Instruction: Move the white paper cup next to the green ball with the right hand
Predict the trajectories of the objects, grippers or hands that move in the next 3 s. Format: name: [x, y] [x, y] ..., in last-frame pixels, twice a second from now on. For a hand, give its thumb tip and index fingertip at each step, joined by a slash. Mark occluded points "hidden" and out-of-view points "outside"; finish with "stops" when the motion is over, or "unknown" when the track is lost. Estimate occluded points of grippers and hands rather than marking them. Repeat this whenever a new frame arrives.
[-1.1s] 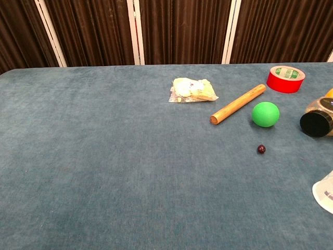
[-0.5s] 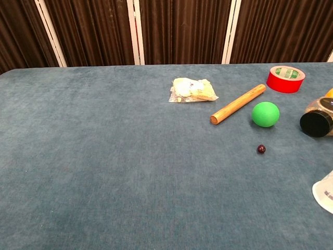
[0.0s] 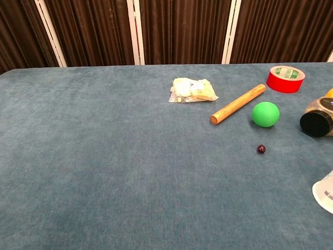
white paper cup: [332, 191] [332, 191] [332, 196] [331, 189] [303, 148] [276, 139] [264, 140]
right robot hand: outside [332, 182]/[318, 144] outside [332, 192]/[330, 167] [314, 155]/[296, 132] [286, 145]/[268, 124] [281, 148]/[256, 116]

